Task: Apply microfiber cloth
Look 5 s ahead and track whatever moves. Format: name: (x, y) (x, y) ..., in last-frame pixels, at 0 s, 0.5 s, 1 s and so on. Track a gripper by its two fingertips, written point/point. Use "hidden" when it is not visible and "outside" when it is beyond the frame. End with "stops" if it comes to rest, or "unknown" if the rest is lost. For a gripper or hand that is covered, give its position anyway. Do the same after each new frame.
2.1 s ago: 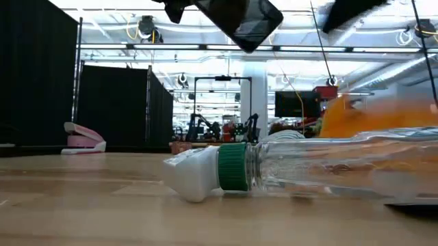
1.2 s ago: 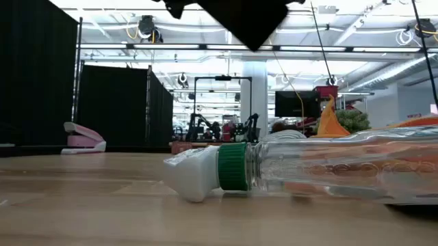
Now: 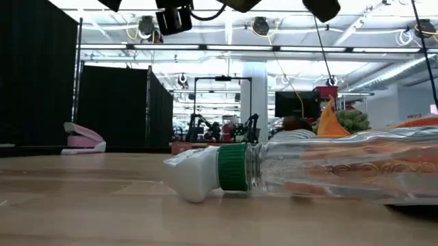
phone in pink case: (238, 1) hidden hidden hidden hidden (196, 14) (140, 50) (110, 96) (102, 126) (111, 129) (126, 127)
left gripper: outside outside outside outside outside (181, 25)/(175, 23) (116, 57)/(111, 55) (80, 107)/(77, 101) (70, 137)/(68, 131) (78, 139)/(75, 133) (92, 138)/(88, 132)

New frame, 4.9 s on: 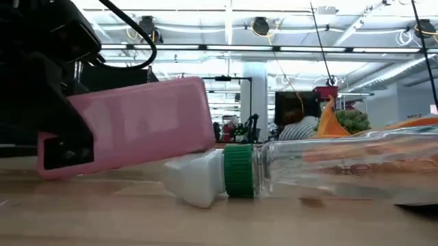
phone in pink case: (127, 128) (121, 124) (110, 132) (102, 132) (79, 139) (65, 156) (51, 162) (51, 163) (54, 163) (56, 163) (58, 163)
Simple Green spray bottle: (343, 169) (340, 166) (335, 169) (333, 176) (331, 179) (328, 178) (315, 175) (298, 171) (303, 137) (315, 96) (306, 72)
left gripper: (92, 139)/(89, 133) (89, 135)/(85, 129) (79, 142)/(77, 136) (73, 147)/(71, 140) (50, 153)/(55, 146) (24, 152)/(56, 151) (12, 153)/(55, 152) (39, 174)/(72, 155) outside outside outside

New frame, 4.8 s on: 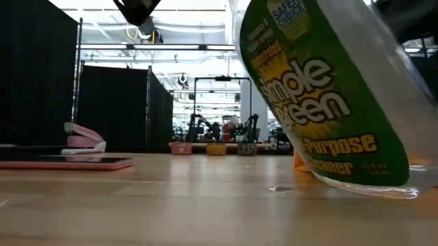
phone in pink case: (58, 163) (58, 163) (58, 163) (58, 163) (75, 164) (95, 165) (131, 166) (131, 166) (154, 167) (176, 167) (187, 167)
Simple Green spray bottle: (322, 72) (291, 73) (283, 75) stops
left gripper: outside outside outside (41, 88)/(63, 96) (34, 130)/(53, 132) (38, 165)/(53, 162) (56, 159)/(62, 153) (45, 165)/(73, 163) (80, 162)/(100, 160) (115, 160)/(127, 157) (133, 164)/(144, 155)
right gripper: (356, 51)/(366, 85) (326, 72)/(328, 105) (341, 64)/(349, 97) (336, 36)/(345, 65) (279, 64)/(292, 84) (238, 106)/(264, 113) (209, 131)/(246, 133) (215, 139)/(253, 143) (212, 145)/(252, 152) (209, 152)/(250, 161) (207, 154)/(248, 165)

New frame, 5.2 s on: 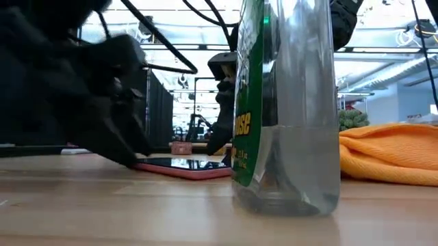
phone in pink case: (189, 167) (213, 164) (211, 149) (249, 77) (257, 3) hidden hidden hidden hidden hidden hidden
left gripper: (136, 167)/(149, 154) (170, 171)/(183, 153) (182, 138)/(188, 126) outside outside outside outside outside outside outside outside
right gripper: (207, 154)/(246, 165) (204, 156)/(249, 167) (201, 143)/(239, 164) (240, 69)/(258, 88) outside outside outside outside outside outside outside

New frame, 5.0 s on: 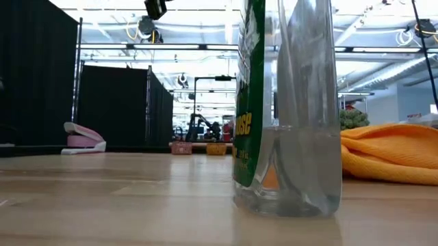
phone in pink case: hidden hidden hidden hidden hidden hidden (228, 1) hidden hidden hidden (181, 2)
Simple Green spray bottle: (287, 75) (287, 75) (287, 75) (287, 75) (287, 75) (287, 73) (280, 70) (263, 67) (252, 66) (246, 70) (240, 73)

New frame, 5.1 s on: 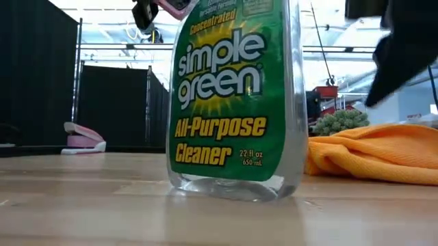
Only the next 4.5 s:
orange microfiber cloth: (383, 152) (376, 155) (315, 17) hidden hidden hidden hidden hidden hidden hidden
right gripper: (367, 106)/(376, 85) (378, 166)/(376, 152) outside outside outside outside outside outside outside outside

